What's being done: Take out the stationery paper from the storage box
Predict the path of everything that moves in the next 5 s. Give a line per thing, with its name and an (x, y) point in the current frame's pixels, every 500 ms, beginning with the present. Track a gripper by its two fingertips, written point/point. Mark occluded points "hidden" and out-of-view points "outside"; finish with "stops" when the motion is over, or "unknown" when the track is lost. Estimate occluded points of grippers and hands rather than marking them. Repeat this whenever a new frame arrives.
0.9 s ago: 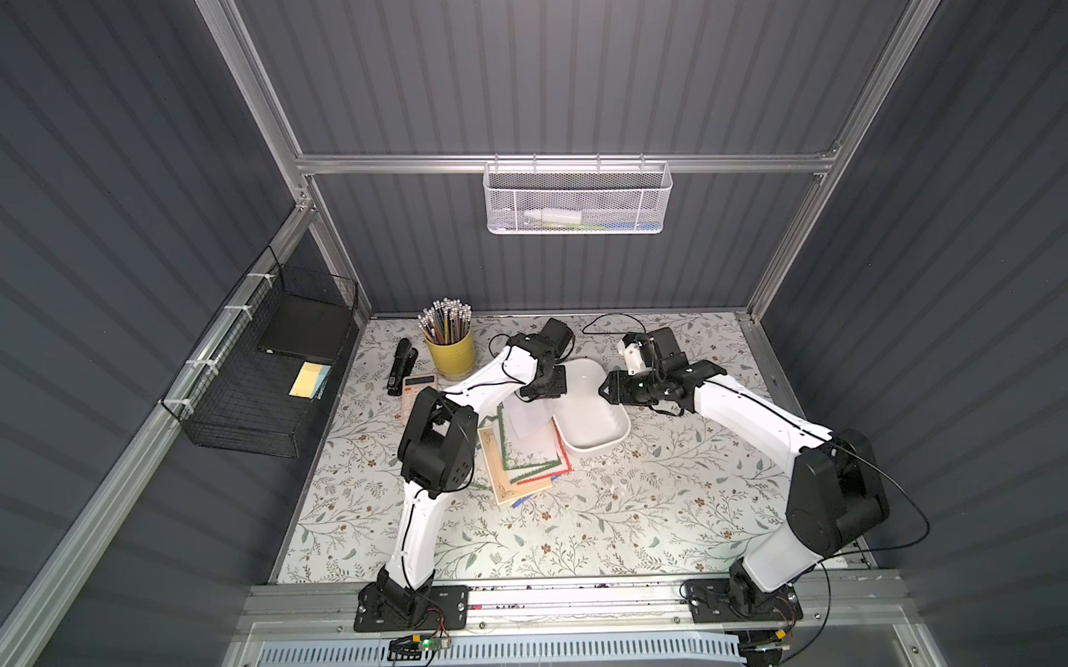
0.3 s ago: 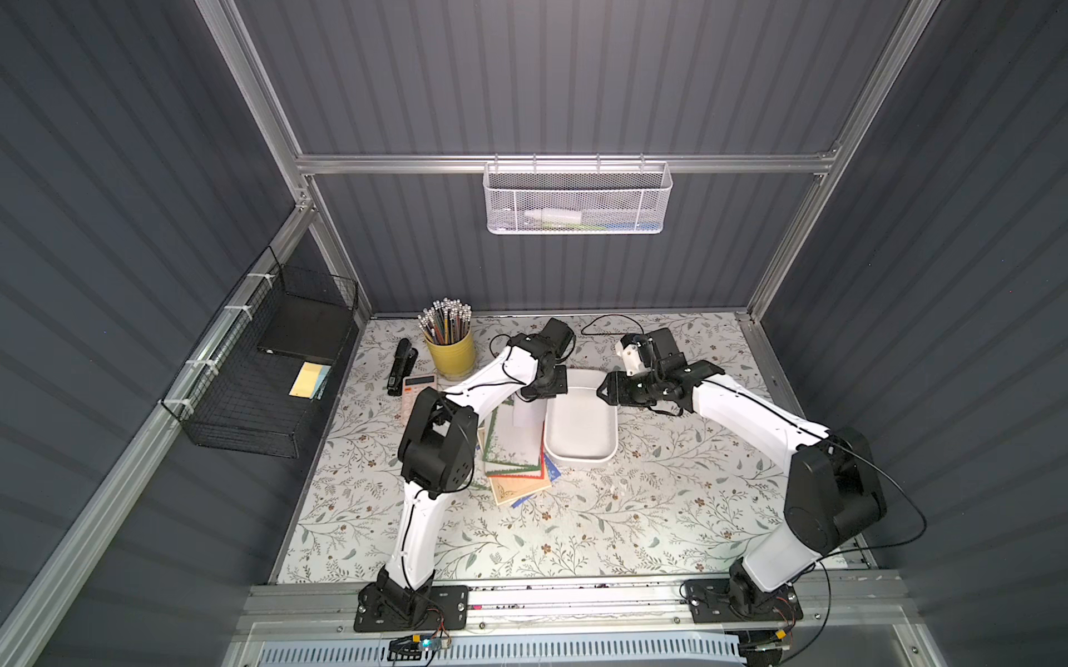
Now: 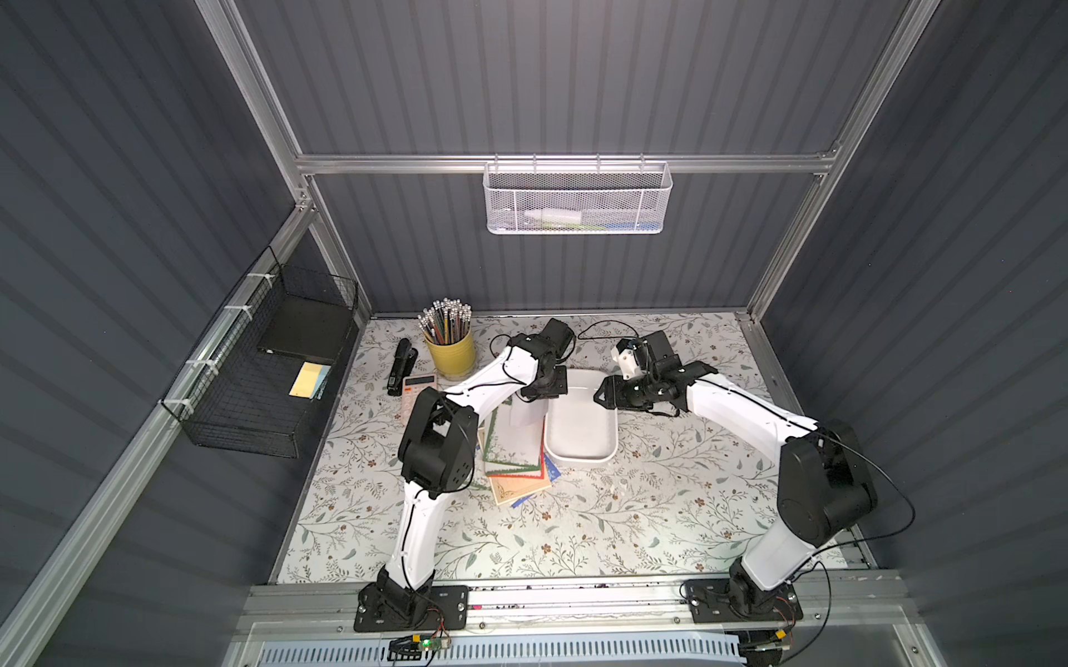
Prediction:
white storage box: (581, 415) (581, 415) (585, 417) (596, 419) (613, 420) (626, 420) stops
pink stationery paper: hidden hidden hidden (576, 372) (559, 386) (544, 408) (535, 423) (526, 437) stops
robot's left gripper: (548, 389)/(554, 389) (551, 388)/(551, 388) (549, 386)/(550, 386) (562, 372)/(562, 372) (541, 366)/(541, 366) (539, 406)/(539, 406) (531, 426)/(531, 426) (499, 440)/(513, 435) (460, 383)/(502, 371) (437, 358)/(484, 358) (434, 407)/(476, 410)
robot's right gripper: (595, 399)/(612, 400) (595, 408)/(611, 409) (594, 415)/(610, 417) (598, 416)/(614, 418) (612, 419)/(629, 420) (623, 418)/(641, 419) (622, 418)/(639, 419) (618, 421)/(635, 422) (617, 382)/(653, 384) (691, 358)/(735, 364) (707, 423)/(752, 436)

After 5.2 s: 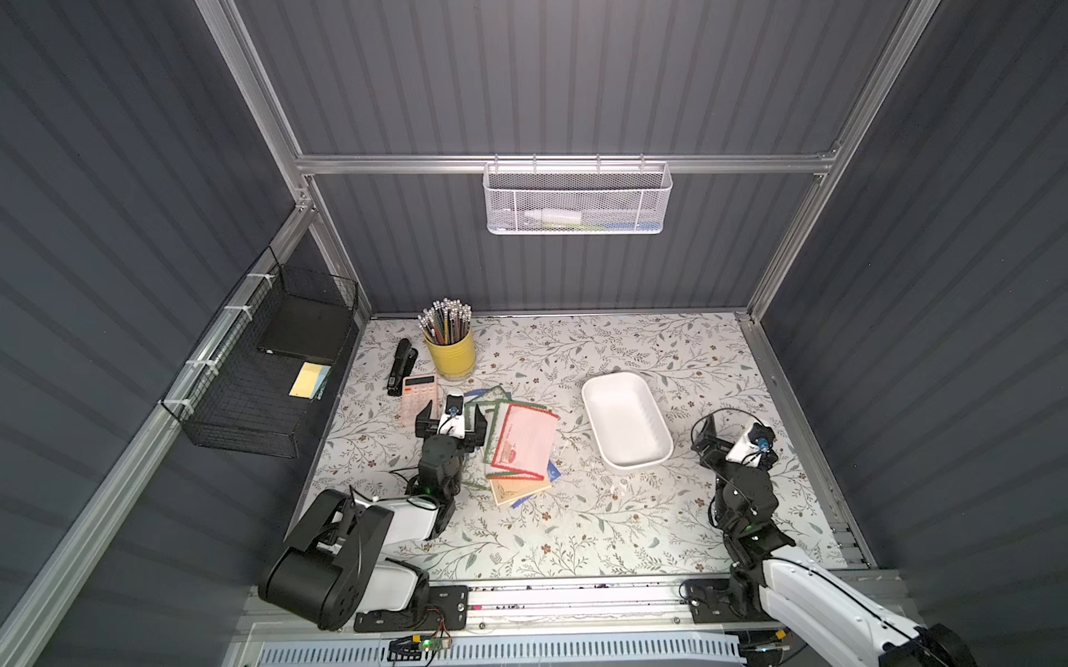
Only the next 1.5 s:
robot's left gripper: (433, 401)/(475, 403) (420, 386)/(462, 386) (417, 383)/(458, 383) (407, 378)/(447, 375)
robot's right gripper: (711, 416)/(756, 431) (702, 407)/(746, 418) (708, 397)/(751, 408) (704, 393)/(746, 404)

